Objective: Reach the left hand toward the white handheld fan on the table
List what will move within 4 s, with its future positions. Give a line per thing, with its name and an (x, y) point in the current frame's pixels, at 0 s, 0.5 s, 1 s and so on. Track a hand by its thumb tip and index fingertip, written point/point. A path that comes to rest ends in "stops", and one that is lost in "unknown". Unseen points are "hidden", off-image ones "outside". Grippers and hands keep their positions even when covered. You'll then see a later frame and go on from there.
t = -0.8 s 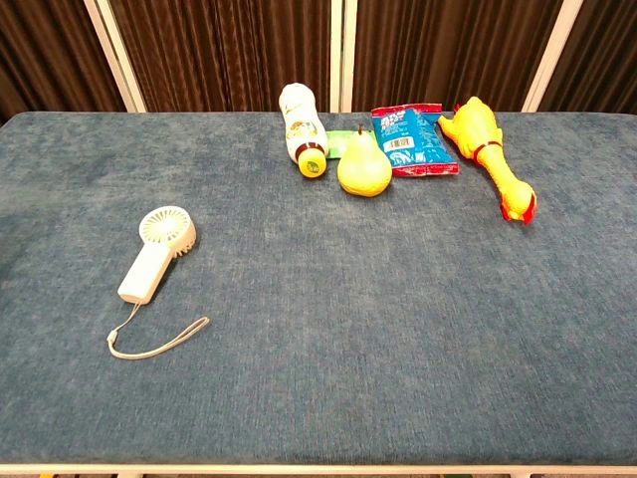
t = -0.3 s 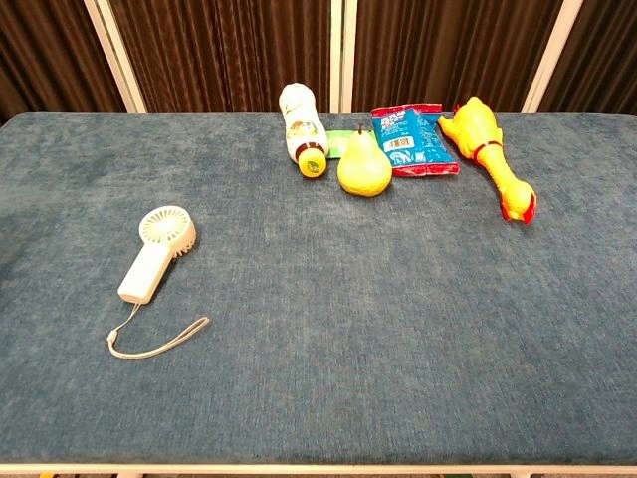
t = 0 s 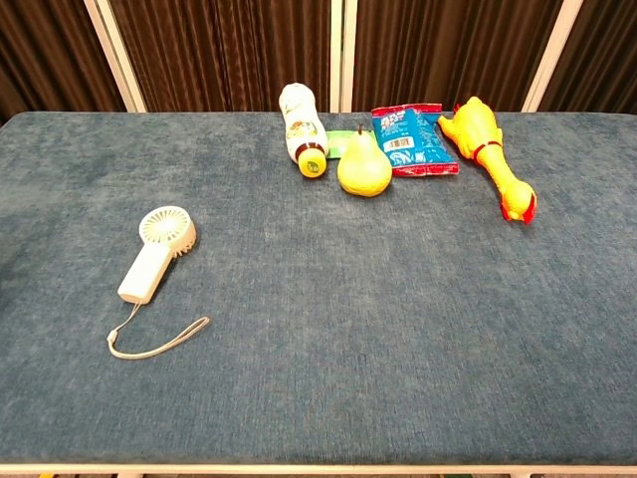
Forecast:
left robot hand: outside (0, 257)/(43, 189) (60, 294)/(114, 230) (90, 305)/(145, 244) (99, 303)/(152, 244) (99, 301)/(151, 243) (98, 304)/(151, 247) (98, 308)/(151, 249) (97, 286)/(149, 225)

